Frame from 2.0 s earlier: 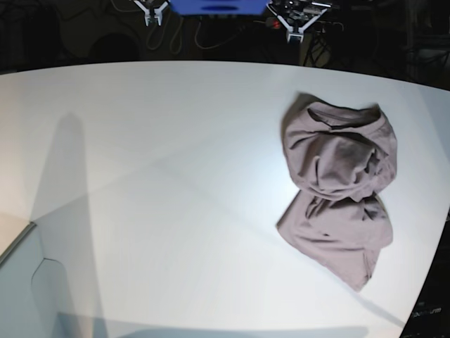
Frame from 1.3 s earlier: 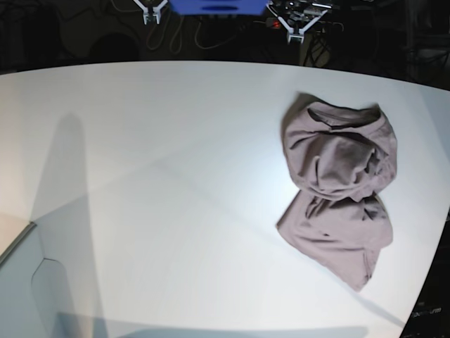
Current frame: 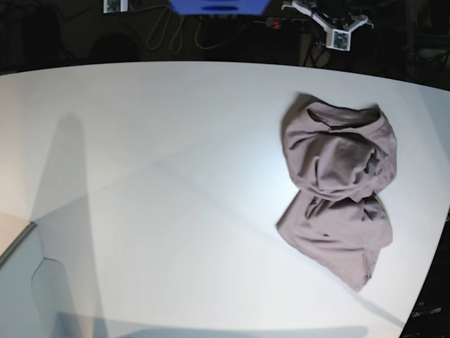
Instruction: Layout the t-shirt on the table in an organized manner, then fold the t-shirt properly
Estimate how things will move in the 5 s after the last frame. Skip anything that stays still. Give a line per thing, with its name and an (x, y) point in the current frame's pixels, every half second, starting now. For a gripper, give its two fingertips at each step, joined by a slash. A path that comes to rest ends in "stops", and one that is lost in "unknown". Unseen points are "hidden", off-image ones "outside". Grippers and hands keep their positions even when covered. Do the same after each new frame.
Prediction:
mauve t-shirt: (340, 189) (340, 189) (340, 189) (340, 189) (340, 189) (331, 191) (299, 183) (280, 180) stops
robot's left gripper: (318, 45)/(318, 45) (362, 88)/(351, 88) (393, 100)/(376, 102) (348, 117)/(330, 118) (324, 115)/(307, 116) (278, 124)/(274, 124) (204, 145)/(202, 144) (189, 154)/(168, 145) (265, 165)/(241, 158) (389, 162)/(358, 167) (413, 149)/(384, 158)
robot's right gripper: (135, 9)/(134, 9) (141, 87)/(140, 87) (247, 103)/(245, 103) (250, 103)/(249, 103) (237, 94)/(236, 95) (223, 91)/(222, 91) (165, 109)/(164, 109) (138, 110)/(137, 110) (158, 112)/(157, 112) (221, 101)/(219, 102) (248, 105)/(234, 111)

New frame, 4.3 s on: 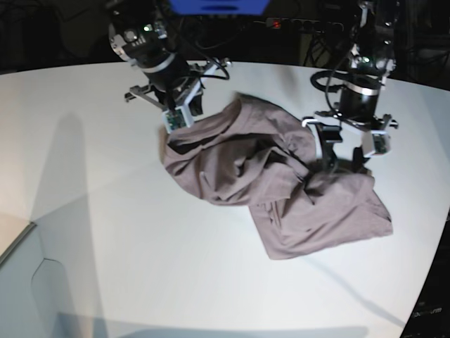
mauve t-shirt: (280, 179) (280, 179) (280, 179) (280, 180) (280, 180) (280, 180) (280, 180) (276, 189) (256, 204) (247, 204) (241, 200)
robot's left gripper: (351, 166)/(328, 167) (411, 152)/(380, 160) (411, 158)/(383, 168) (402, 170)/(376, 182) (376, 178)/(349, 189) (371, 173)/(345, 185) (360, 189)/(359, 190) (335, 262)/(335, 263) outside outside (324, 259)/(293, 260)
robot's right gripper: (199, 111)/(198, 112) (237, 97)/(224, 104) (256, 106)/(243, 114) (254, 103)/(239, 112) (254, 103)/(239, 112) (253, 107)/(237, 115) (252, 107)/(237, 116) (252, 111)/(237, 119) (245, 107)/(231, 116) (246, 98)/(231, 107) (241, 95)/(226, 104)

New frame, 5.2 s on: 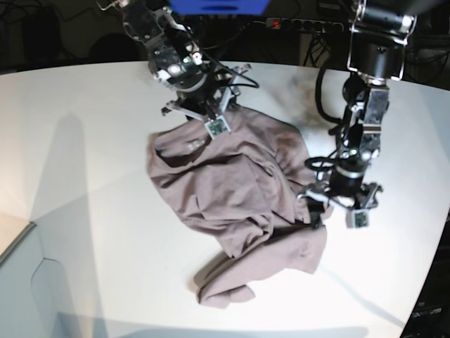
mauve t-shirt: (239, 199) (234, 199) (229, 199) (229, 199) (231, 190) (230, 188) (228, 187) (226, 185) (224, 184) (222, 183) (221, 183)
robot's left gripper: (346, 225)/(316, 228) (342, 188)/(314, 193) (329, 187)/(304, 192) (320, 184)/(318, 185) (311, 138)/(309, 139) (299, 130)/(297, 129) (286, 122)/(283, 121) (272, 116)/(270, 116) (304, 131)/(277, 124) (337, 180)/(310, 180) (342, 183)/(316, 185)
robot's right gripper: (228, 104)/(212, 111) (189, 116)/(172, 120) (187, 116)/(170, 120) (188, 115)/(171, 119) (187, 116)/(169, 120) (186, 127)/(164, 132) (182, 122)/(161, 127) (169, 119)/(149, 122) (164, 122)/(144, 125) (157, 123)/(136, 126) (141, 126)/(120, 127)

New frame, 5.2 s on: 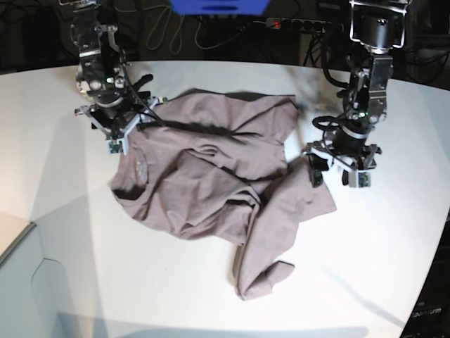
mauve t-shirt: (220, 183) (220, 183) (219, 183) (219, 183) (220, 184) (229, 187) (232, 188) (225, 185) (221, 183) (221, 183) (213, 181)
robot's left gripper: (343, 182)/(317, 184) (343, 177)/(318, 179) (330, 190)/(304, 194) (324, 192)/(301, 195) (316, 208)/(315, 208) (366, 229)/(365, 229) (390, 241)/(389, 242) (333, 296)/(332, 296) (340, 265)/(323, 270) (351, 223)/(335, 228) (368, 223)/(353, 229)
robot's right gripper: (141, 127)/(120, 129) (141, 134)/(120, 135) (145, 130)/(124, 131) (145, 125)/(124, 127) (144, 126)/(123, 127) (140, 131)/(119, 133) (165, 130)/(144, 133) (160, 124)/(139, 127) (161, 121)/(140, 124) (172, 126)/(151, 129) (143, 122)/(123, 122)

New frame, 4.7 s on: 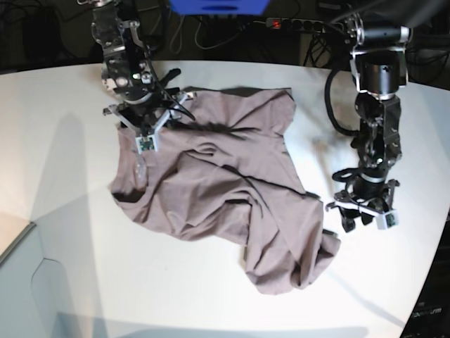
mauve t-shirt: (221, 183) (208, 179) (198, 177) (193, 176) (192, 175) (190, 174) (188, 172) (200, 175) (205, 173) stops
robot's left gripper: (364, 223)/(348, 229) (367, 224)/(351, 229) (365, 226)/(350, 231) (330, 239)/(306, 246) (308, 244)/(284, 251) (305, 248)/(282, 254) (294, 245)/(294, 245) (347, 218)/(346, 218) (347, 162)/(346, 162) (349, 152)/(341, 157) (367, 148)/(355, 154)
robot's right gripper: (171, 123)/(150, 125) (119, 123)/(99, 122) (106, 145)/(86, 141) (165, 128)/(144, 129) (164, 122)/(143, 123) (162, 121)/(142, 122) (157, 119)/(136, 120) (145, 119)/(125, 121) (139, 120)/(119, 121) (135, 117)/(115, 120) (135, 118)/(114, 120)

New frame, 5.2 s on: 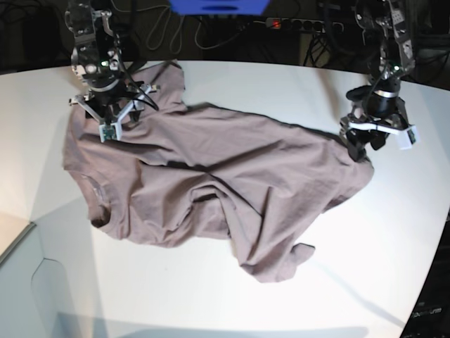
robot's left gripper: (374, 148)/(356, 157) (375, 147)/(354, 158) (375, 146)/(355, 157) (381, 154)/(361, 166) (385, 159)/(366, 171) (382, 165)/(364, 178) (373, 167)/(368, 171) (377, 169)/(376, 170) (377, 164)/(376, 164) stops
robot's right gripper: (135, 118)/(114, 120) (134, 117)/(114, 119) (135, 113)/(115, 115) (135, 113)/(114, 115) (136, 100)/(115, 103) (139, 98)/(118, 100) (119, 97)/(98, 98) (112, 93)/(92, 93) (95, 96)/(76, 94) (99, 97)/(78, 95) (102, 106)/(87, 105)

